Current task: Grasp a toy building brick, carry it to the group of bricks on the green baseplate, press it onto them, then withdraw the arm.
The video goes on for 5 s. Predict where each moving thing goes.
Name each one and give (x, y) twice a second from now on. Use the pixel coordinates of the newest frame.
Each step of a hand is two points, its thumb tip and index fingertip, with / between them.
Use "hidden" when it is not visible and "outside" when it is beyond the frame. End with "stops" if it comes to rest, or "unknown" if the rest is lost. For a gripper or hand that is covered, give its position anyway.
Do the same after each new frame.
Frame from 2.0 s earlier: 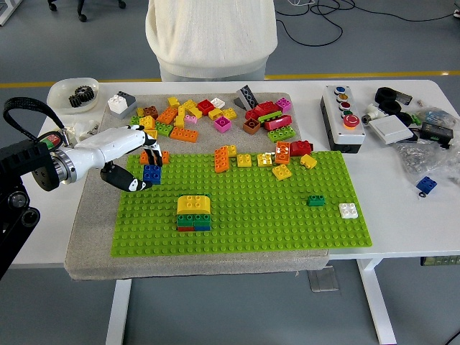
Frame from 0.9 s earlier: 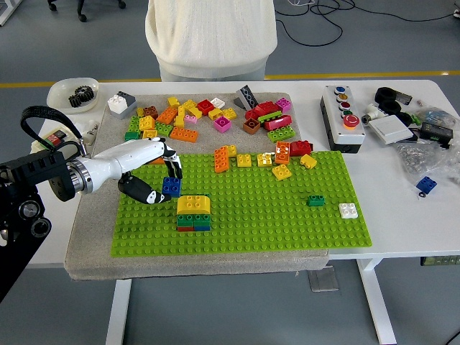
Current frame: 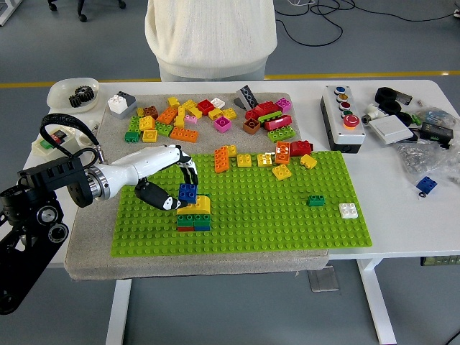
blue square toy brick: (188, 193) (192, 196) (194, 198) stops

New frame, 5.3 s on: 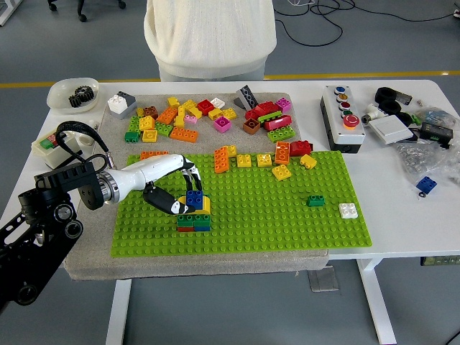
blue square toy brick: (195, 200) (194, 200) (194, 200) (194, 201) (195, 201) (196, 200) (196, 199) (197, 199) (197, 200) (223, 208) (241, 215)
white and black robot hand: (195, 209)/(190, 191) (194, 209)/(188, 191) (194, 209)/(188, 191) (195, 210)/(189, 192) (196, 210)/(189, 192) (196, 210)/(190, 191) (195, 209)/(191, 190) (194, 208)/(190, 190) (193, 209)/(190, 190) (196, 210)/(198, 181) (199, 207)/(204, 165)

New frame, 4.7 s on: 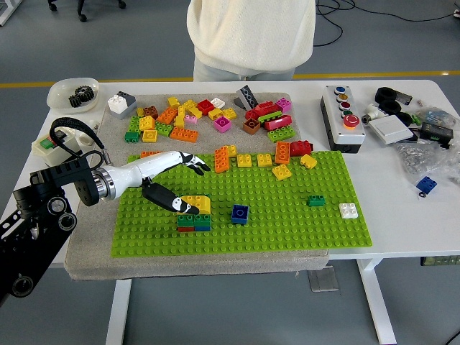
white and black robot hand: (198, 211)/(203, 175) (199, 203)/(203, 160) (195, 190)/(197, 144) (188, 174)/(187, 126) (180, 157)/(175, 111) (184, 155)/(178, 110) (185, 152)/(179, 108) (184, 148)/(177, 105) (182, 146)/(175, 103) (181, 144)/(173, 103) (180, 141)/(173, 94)

